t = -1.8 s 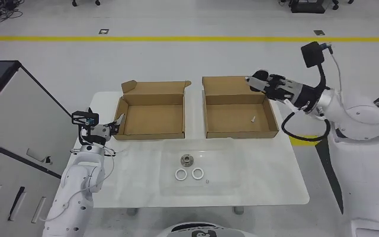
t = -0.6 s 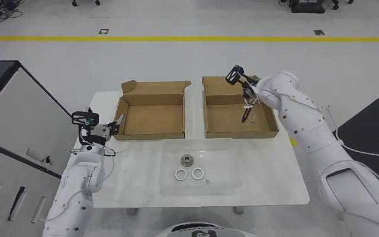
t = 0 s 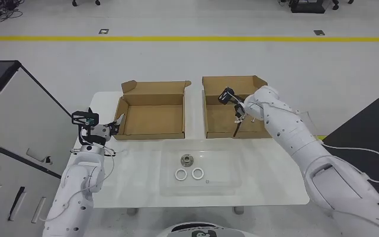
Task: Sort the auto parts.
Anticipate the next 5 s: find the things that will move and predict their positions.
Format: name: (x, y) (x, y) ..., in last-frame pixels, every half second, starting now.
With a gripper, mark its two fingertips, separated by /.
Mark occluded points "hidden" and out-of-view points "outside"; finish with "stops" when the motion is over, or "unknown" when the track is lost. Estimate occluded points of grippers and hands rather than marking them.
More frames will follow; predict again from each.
robot's right gripper: (239, 111)/(239, 111) (241, 117)/(242, 117) (239, 121)/(246, 113) (233, 118)/(250, 101) (232, 113)/(253, 89) (224, 126)/(241, 94) (209, 151)/(216, 114) (209, 174)/(209, 136) (212, 181)/(210, 145) (211, 180)/(209, 143) (209, 182)/(207, 145)

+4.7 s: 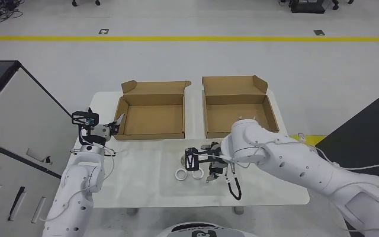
small silver bolt: (207, 181) (207, 181) (207, 181) (207, 181) (207, 181) (207, 181) (205, 172) (203, 162) (202, 152) (202, 143) (201, 136)
robot's right gripper: (210, 182)/(207, 145) (208, 181)/(206, 145) (209, 181)/(208, 156) (208, 182)/(208, 164) (208, 184)/(207, 168) (208, 184)/(208, 170) (208, 178)/(208, 178) (206, 168)/(206, 168) (204, 148)/(204, 147) (204, 140)/(204, 140) (203, 130)/(203, 130)

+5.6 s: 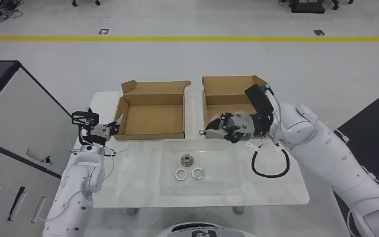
small silver bolt: (201, 133) (213, 118) (252, 114) (276, 104) (232, 107) (278, 94) (275, 97) (272, 100) (270, 98) (267, 89) (264, 80)
robot's right gripper: (203, 129)/(202, 129) (213, 114)/(213, 114) (246, 109)/(245, 109) (267, 99)/(266, 99) (229, 102)/(228, 102) (269, 92)/(269, 91) (249, 95)/(249, 95) (238, 109)/(237, 109) (273, 92)/(272, 92) (273, 92)/(272, 91) (258, 80)/(258, 79)

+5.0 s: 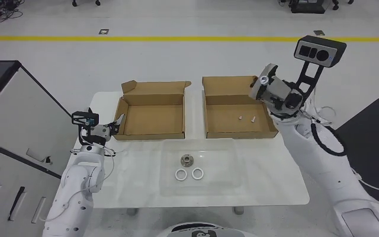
small silver bolt: (264, 80) (258, 75) (245, 73) hidden hidden hidden hidden (229, 120) stops
robot's right gripper: (258, 80)/(258, 79) (258, 74)/(258, 74) (248, 72)/(248, 72) (245, 81)/(245, 81) (235, 100)/(235, 99) (231, 112)/(231, 112) (230, 117)/(230, 117) (229, 123)/(233, 115) (225, 122)/(236, 101) (220, 108)/(239, 83) (245, 110)/(258, 86)

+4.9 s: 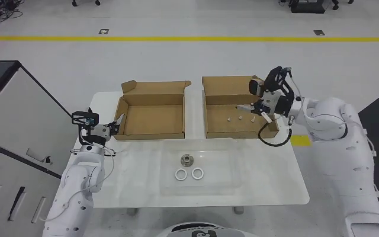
robot's left gripper: (87, 110)/(125, 115) (87, 110)/(125, 115) (86, 108)/(125, 114) (132, 96)/(164, 122) (172, 110)/(191, 147) (195, 127)/(203, 166) (197, 139)/(201, 175) (199, 146)/(197, 182) (199, 147)/(195, 182) (198, 146)/(193, 181) (202, 148)/(196, 183)
robot's right gripper: (235, 110)/(252, 84) (281, 112)/(279, 91) stops

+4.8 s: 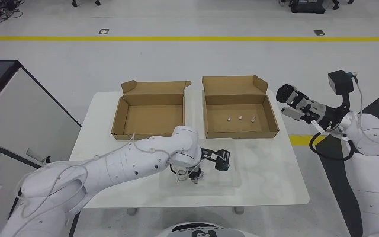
silver metal ring: (198, 174) (198, 174) (198, 174) (198, 174) (201, 170) (206, 163) (206, 149) (204, 141) (201, 138) (195, 132) (189, 126)
robot's left gripper: (201, 149)/(195, 184) (202, 153)/(198, 181) (200, 158)/(198, 175) (200, 163)/(199, 172) (205, 167)/(205, 167) (207, 157)/(207, 158) (212, 142)/(212, 143) (206, 131)/(206, 132) (206, 131)/(206, 131) (206, 131)/(206, 131) (194, 115)/(194, 116)

